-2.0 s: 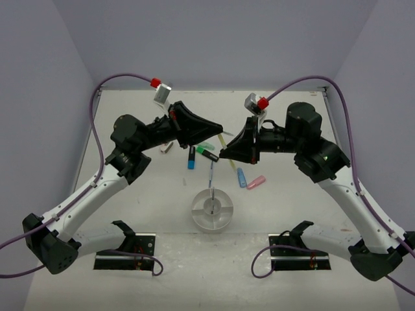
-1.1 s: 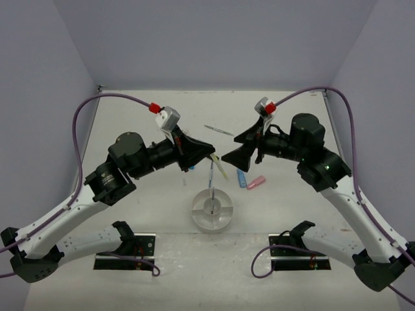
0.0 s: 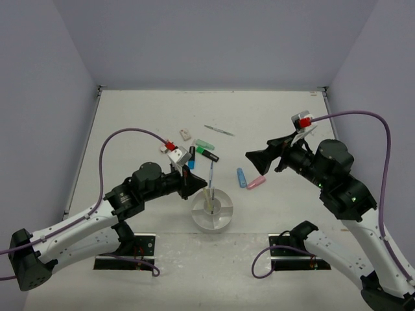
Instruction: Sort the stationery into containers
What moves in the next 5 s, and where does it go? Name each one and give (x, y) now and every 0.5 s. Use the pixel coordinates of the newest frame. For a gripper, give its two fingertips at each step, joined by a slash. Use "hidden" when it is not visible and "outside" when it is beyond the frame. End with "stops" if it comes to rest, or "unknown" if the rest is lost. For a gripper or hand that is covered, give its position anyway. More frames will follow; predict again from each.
blue pen: (211, 175) (211, 175) (211, 175) (211, 175) (211, 175) (212, 175) (215, 175) (215, 155) (239, 147) (243, 152) (241, 157)
robot's left gripper: (206, 182)/(207, 182) (207, 185)/(212, 191) (200, 159)/(216, 170) (155, 152)/(178, 145) (149, 163)/(173, 158) (150, 165)/(174, 163) (153, 168)/(177, 167) (161, 177)/(184, 175) (179, 181)/(190, 180) (180, 184)/(186, 183) (183, 183)/(185, 182)
robot's right gripper: (247, 152)/(267, 141) (240, 151)/(259, 141) (230, 150)/(250, 152) (219, 161)/(236, 164) (212, 168)/(224, 169) (212, 173)/(220, 174) (215, 175)/(216, 175) (218, 142)/(220, 142) (241, 140)/(242, 140) (243, 148)/(245, 148) (244, 150)/(246, 150)

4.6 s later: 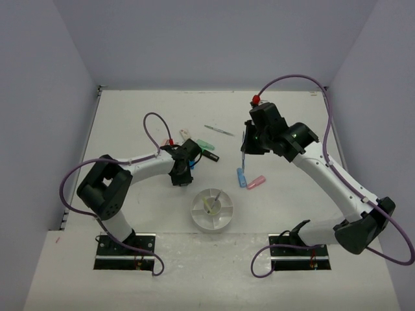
blue pen: (243, 152) (240, 158) (235, 165) (216, 176) (217, 172) (217, 167) (217, 163) (218, 163) (218, 163) (219, 159) (216, 151)
clear pen cap: hidden hidden hidden (198, 121) (209, 125) (214, 129) (213, 131) (213, 131) (213, 131) (215, 131) (212, 125)
robot's left gripper: (181, 184)/(186, 183) (183, 183)/(186, 182) (184, 180)/(184, 180) (201, 117)/(201, 117) (215, 124)/(215, 124) (214, 133)/(214, 133) (214, 133)/(214, 133) (214, 133)/(214, 133) (214, 132)/(214, 132) (215, 132)/(215, 132) (213, 128)/(213, 128)
robot's right gripper: (243, 149)/(244, 149) (244, 151)/(246, 151) (236, 160)/(237, 160) (212, 172)/(212, 172) (214, 166)/(215, 166) (216, 161)/(217, 161) (216, 159)/(216, 159) (217, 160)/(217, 159) (217, 159)/(217, 158) (218, 153)/(219, 153) (215, 145)/(216, 145)

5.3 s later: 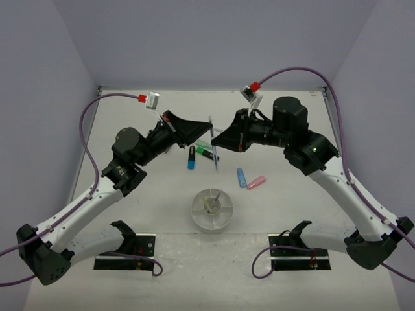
blue pen: (213, 146) (214, 142) (215, 138) (215, 134) (216, 136) (215, 137) (208, 133) (217, 153) (222, 170) (212, 183) (209, 194)
clear pen cap: (210, 122) (211, 118) (211, 114) (212, 111) (212, 112) (210, 113) (200, 109) (214, 132) (221, 152) (209, 167) (207, 181)
robot's left gripper: (212, 125)/(212, 125) (217, 125)/(218, 126) (219, 124)/(220, 124) (214, 113)/(222, 122) (208, 101)/(215, 105) (217, 108)/(217, 108) (206, 105)/(206, 105) (216, 117)/(217, 117) (160, 104)/(183, 95) (169, 133)/(192, 127) (170, 139)/(192, 134)
robot's right gripper: (213, 140)/(213, 140) (212, 135)/(213, 134) (209, 138)/(210, 136) (206, 140)/(207, 139) (207, 144)/(208, 143) (208, 143)/(208, 143) (202, 137)/(202, 136) (206, 151)/(206, 151) (216, 178)/(217, 178) (206, 186)/(206, 185) (205, 197)/(206, 194)

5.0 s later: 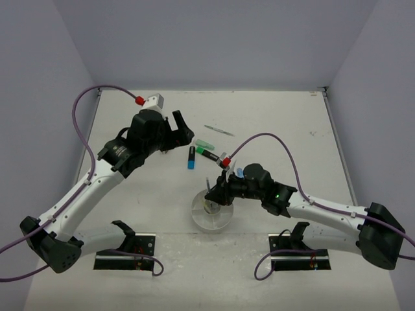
blue pen: (209, 194) (209, 203) (208, 207) stops
green pen: (219, 130) (219, 130) (219, 130) (219, 130) (219, 130) (219, 130) (220, 131) (220, 130) (221, 129) (221, 122) (230, 105)
clear pen cap: (207, 181) (204, 196) (202, 201) stops
robot's left gripper: (170, 139)/(192, 134) (171, 144)/(193, 139) (170, 151)/(193, 148) (165, 156)/(189, 155) (165, 159)/(189, 160) (169, 159)/(192, 161) (171, 150)/(194, 152) (175, 150)/(198, 153) (176, 145)/(199, 148) (172, 143)/(196, 145) (174, 136)/(197, 139)
robot's right gripper: (205, 197)/(206, 194) (206, 188)/(210, 182) (220, 129)/(232, 125) (218, 127)/(228, 122) (215, 131)/(223, 126) (221, 135)/(229, 130) (224, 134)/(229, 130) (230, 138)/(234, 135) (230, 139)/(234, 136) (231, 137)/(231, 137) (234, 108)/(235, 108)

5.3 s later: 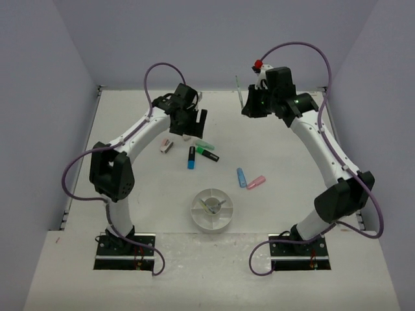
green pen: (239, 93) (249, 105) (249, 107) (250, 109) (249, 111) (241, 114) (230, 125) (223, 127) (220, 124) stops
clear pen cap: (193, 142) (193, 142) (193, 142) (193, 142) (194, 141) (196, 132) (207, 89) (209, 83) (210, 87) stops
robot's left gripper: (184, 134)/(201, 137) (186, 139)/(192, 141) (190, 137)/(194, 138) (191, 141)/(194, 141) (192, 142)/(193, 142) (197, 130)/(197, 131) (204, 70)/(204, 70) (210, 85)/(210, 85) (211, 89)/(211, 89) stops
robot's right gripper: (244, 112)/(245, 112) (252, 124)/(252, 124) (253, 126)/(254, 126) (254, 127)/(255, 127) (254, 129)/(255, 129) (247, 134)/(248, 134) (232, 152)/(233, 151) (228, 151)/(228, 151) (226, 147)/(226, 146) stops

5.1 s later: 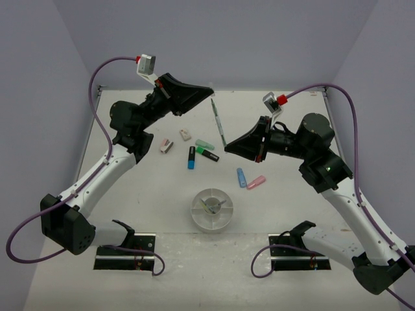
green pen: (219, 125) (219, 125) (219, 125) (220, 124) (221, 125) (222, 125) (222, 124) (222, 122) (222, 120) (222, 117) (222, 116)
robot's right gripper: (226, 147)/(226, 147) (226, 147)/(226, 147) (226, 146)/(226, 146) (227, 147)/(227, 146) (228, 147)/(228, 147) (229, 148)/(230, 147) (228, 147)/(229, 147) (229, 145)/(229, 145) (229, 143)/(229, 143) (229, 141)/(229, 141) (227, 137)/(227, 137)

